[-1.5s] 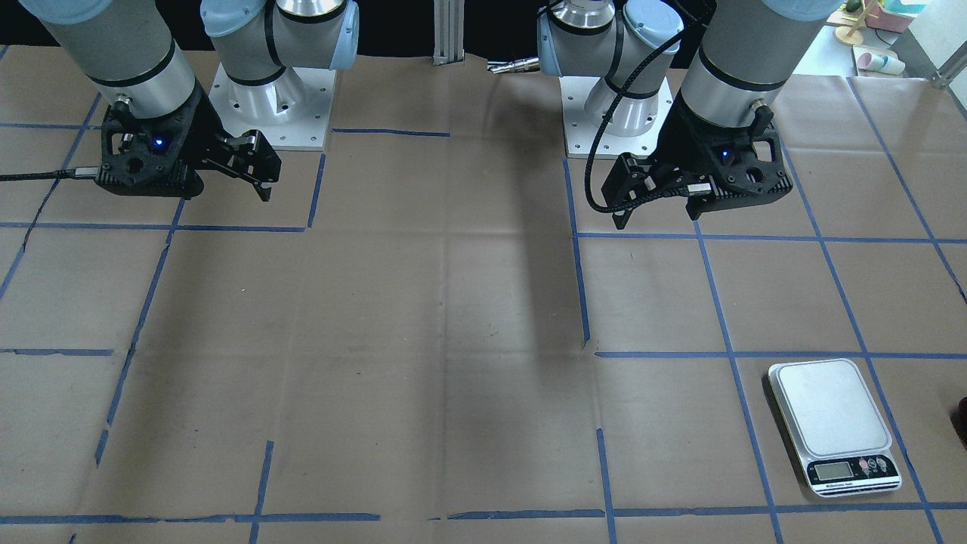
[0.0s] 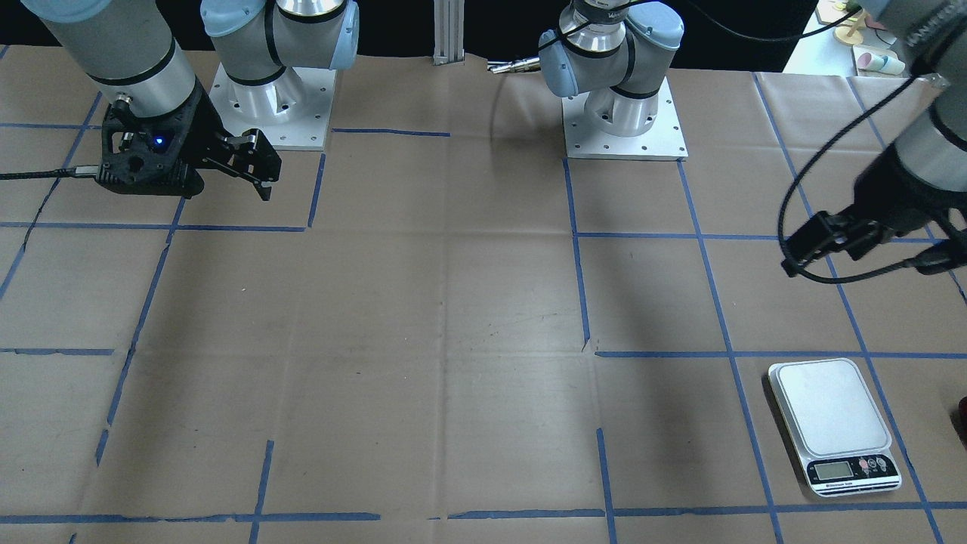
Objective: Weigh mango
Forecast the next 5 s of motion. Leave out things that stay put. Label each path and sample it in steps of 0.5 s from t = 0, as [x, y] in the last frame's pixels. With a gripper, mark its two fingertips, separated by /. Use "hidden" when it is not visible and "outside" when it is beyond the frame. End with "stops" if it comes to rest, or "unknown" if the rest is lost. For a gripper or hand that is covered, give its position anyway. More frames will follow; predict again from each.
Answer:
red-yellow mango: [965, 419] [965, 419] [965, 419] [965, 419] [965, 419] [964, 416] [958, 408] [952, 400] [933, 397] [903, 400] [873, 403]
robot's left gripper: [843, 256]/[785, 271] outside/[944, 316] outside outside outside/[957, 421] outside/[959, 427] outside outside/[965, 400] [876, 356]/[842, 362] [860, 381]/[826, 387] [860, 395]/[826, 401]

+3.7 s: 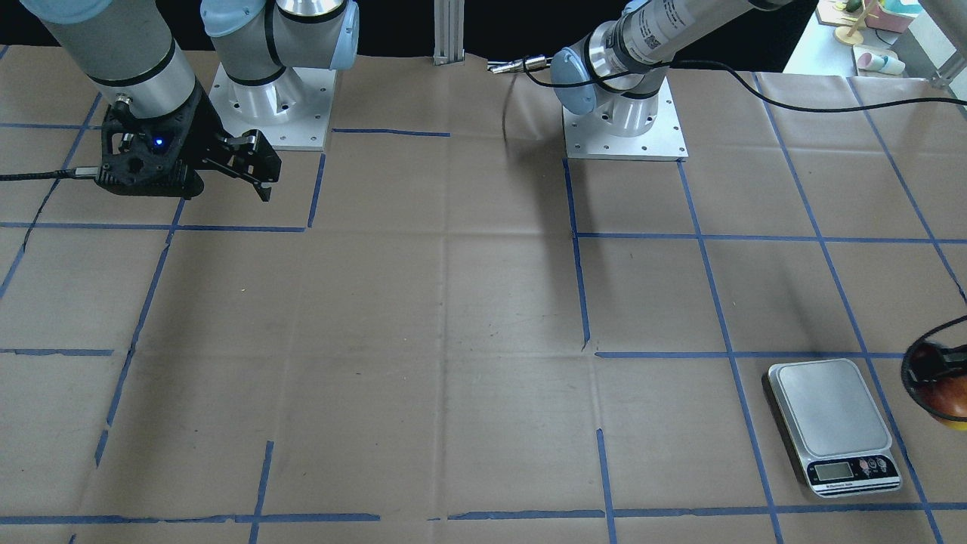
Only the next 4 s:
red-yellow mango: [949, 396] [919, 399] [888, 402] [858, 405] stops
robot's left gripper: [945, 378]/[909, 382] [856, 360]/[822, 365] [863, 391]/[829, 397] [861, 395]/[825, 401] [901, 355]/[848, 366] [832, 273]/[773, 288] [701, 235]/[637, 249] [677, 220]/[612, 230] [681, 218]/[614, 225]

